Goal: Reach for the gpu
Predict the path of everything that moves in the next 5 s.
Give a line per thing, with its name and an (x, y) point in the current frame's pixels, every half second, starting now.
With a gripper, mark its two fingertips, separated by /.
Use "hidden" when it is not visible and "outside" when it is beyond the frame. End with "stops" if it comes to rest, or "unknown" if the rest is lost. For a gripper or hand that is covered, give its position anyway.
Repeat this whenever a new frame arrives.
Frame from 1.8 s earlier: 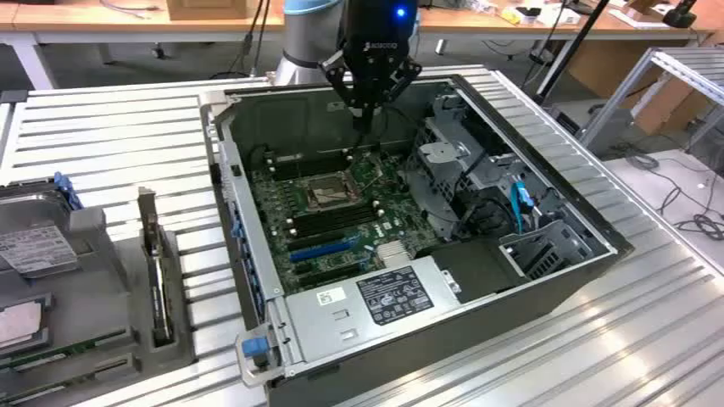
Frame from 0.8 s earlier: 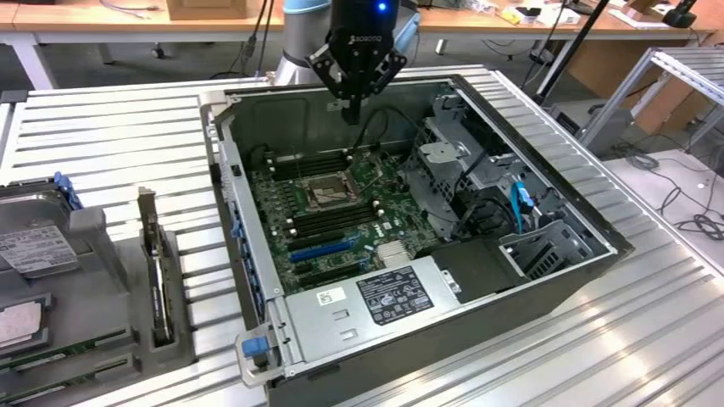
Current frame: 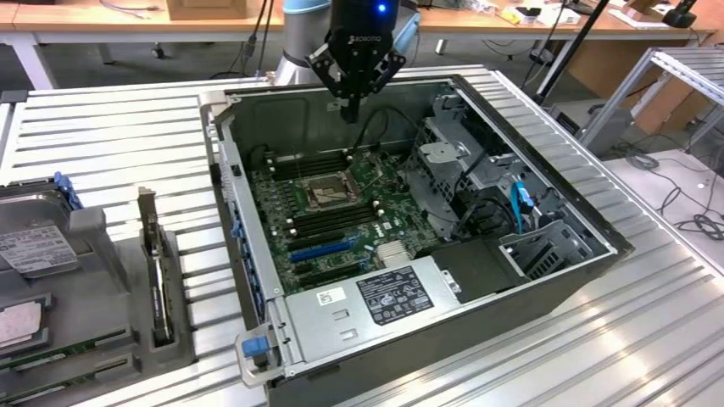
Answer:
gripper: (349, 118)/(348, 119) (351, 119)/(350, 119) (353, 119)/(352, 119) (357, 122)/(356, 122) (358, 124)/(357, 124) (358, 125)/(358, 125) (357, 126)/(357, 126) (359, 115)/(358, 115) (361, 102)/(361, 102) stops

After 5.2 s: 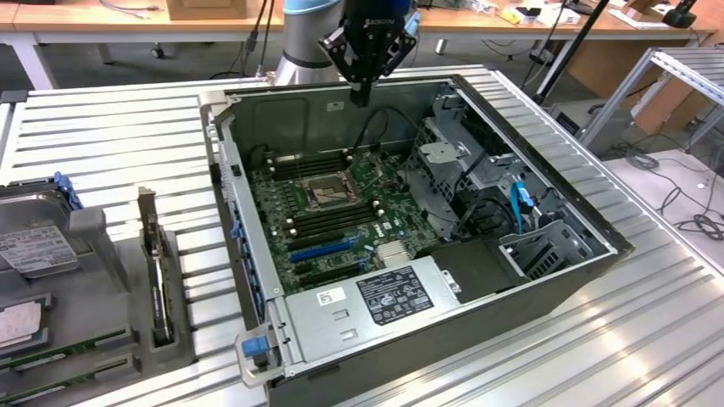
gripper: (359, 102)/(358, 102) (359, 102)/(358, 102) (359, 102)/(358, 102) (357, 103)/(356, 103) (346, 103)/(346, 103) (342, 101)/(342, 101) (343, 99)/(343, 99) (345, 91)/(345, 91) (347, 84)/(347, 84) stops

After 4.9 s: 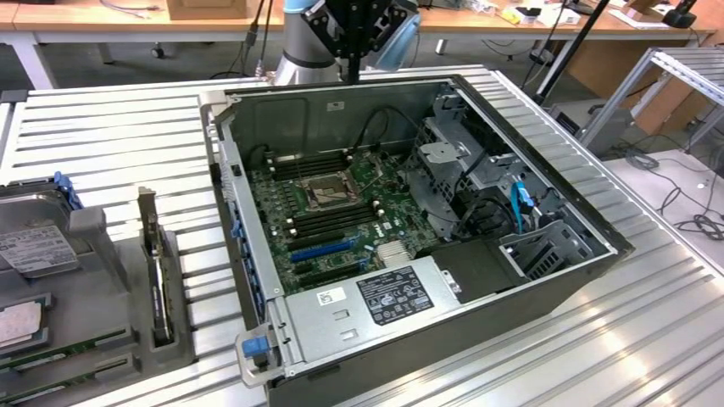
gripper: (348, 80)/(348, 80) (342, 80)/(342, 80) (329, 81)/(328, 81) (319, 81)/(318, 81) (303, 82)/(303, 82) (291, 82)/(290, 82) (279, 83)/(278, 83) stops

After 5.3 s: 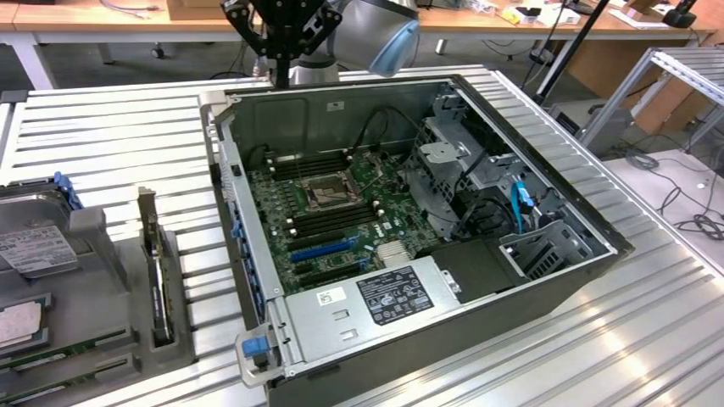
gripper: (280, 83)/(279, 83) (297, 83)/(296, 83) (304, 83)/(303, 83) (308, 83)/(308, 83) (310, 73)/(310, 73) (315, 75)/(314, 75) (317, 80)/(317, 80) (317, 93)/(316, 94) (316, 104)/(315, 105) (315, 115)/(315, 115) (315, 118)/(314, 118)

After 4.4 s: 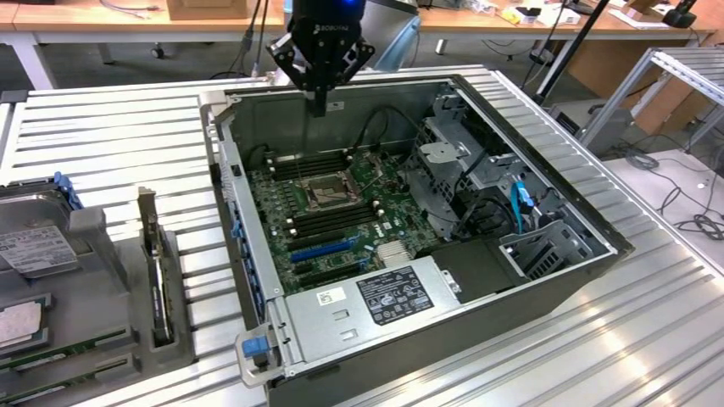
gripper: (315, 113)/(315, 113) (315, 118)/(314, 118) (319, 114)/(318, 114) (327, 113)/(327, 113) (325, 113)/(325, 113) (325, 113)/(325, 113) (330, 112)/(320, 114) (318, 114)/(308, 116) (318, 114)/(308, 116) (325, 112)/(301, 117) (326, 112)/(302, 117)

